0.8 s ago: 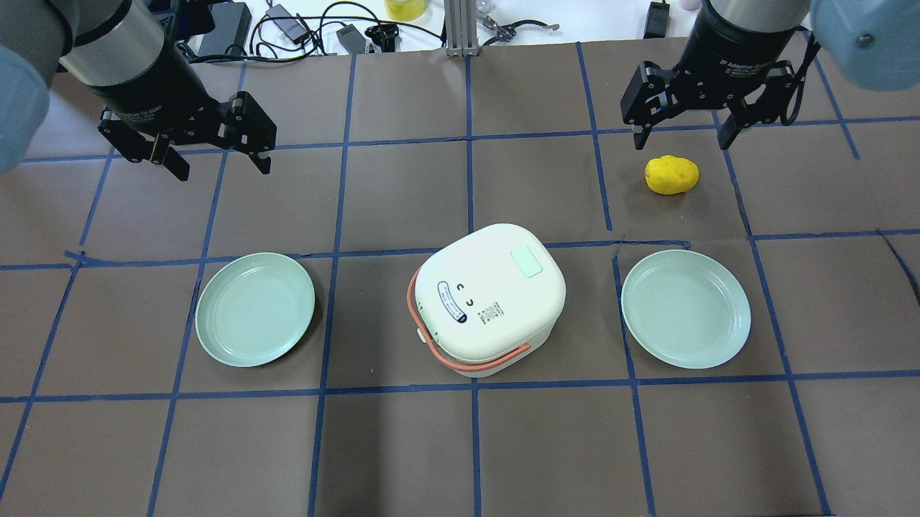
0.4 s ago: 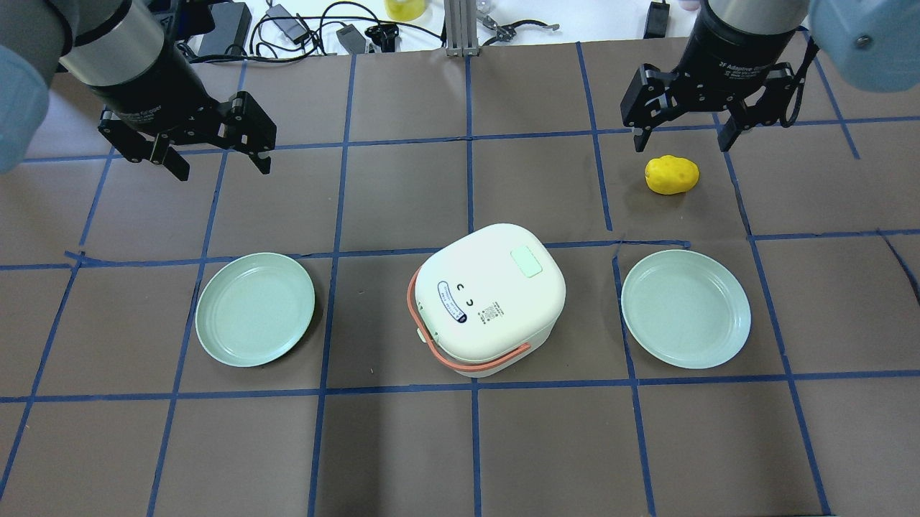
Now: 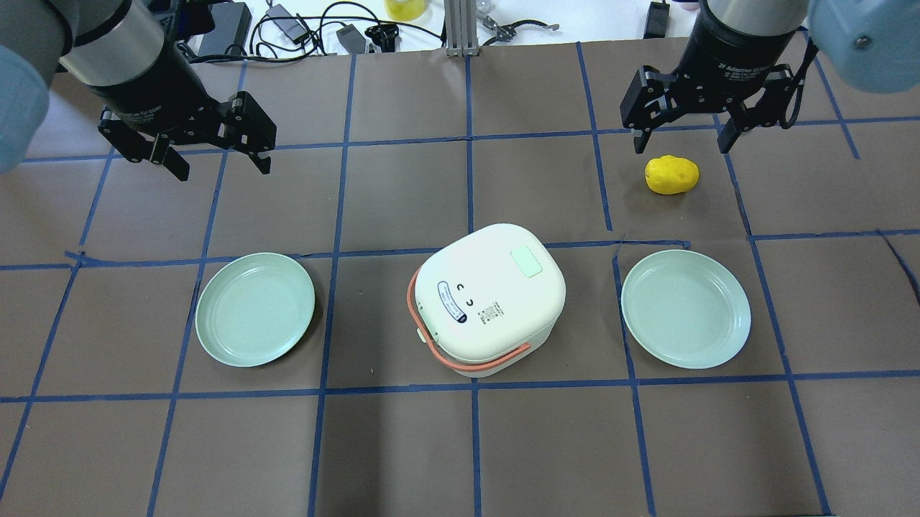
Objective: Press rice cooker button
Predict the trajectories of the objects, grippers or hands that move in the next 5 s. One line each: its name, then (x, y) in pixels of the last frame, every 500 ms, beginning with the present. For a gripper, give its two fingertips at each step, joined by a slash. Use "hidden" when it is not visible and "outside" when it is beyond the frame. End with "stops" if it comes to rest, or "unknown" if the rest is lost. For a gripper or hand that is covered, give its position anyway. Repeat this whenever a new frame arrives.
robot's right gripper: (641, 146)/(719, 146) (643, 146)/(721, 146) (652, 151)/(731, 149) (655, 152)/(734, 150) (651, 150)/(728, 149) (654, 156)/(696, 156) (638, 171)/(638, 171) (582, 201)/(582, 201) (548, 228)/(548, 228) (539, 243)/(539, 243) (537, 254)/(537, 254)

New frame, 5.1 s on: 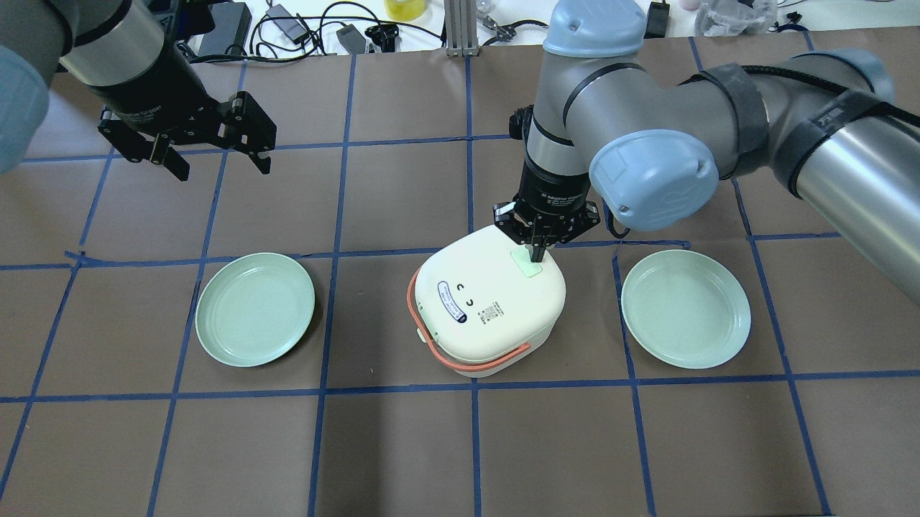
robot's right gripper: (537, 255)/(537, 255) (532, 257)/(532, 257) (532, 259)/(532, 259) (532, 259)/(532, 259) (533, 262)/(533, 262) (528, 210)/(536, 211) (540, 148)/(604, 152) (594, 129)/(670, 134) (666, 129)/(747, 127) (678, 132)/(762, 131) (678, 135)/(761, 134)

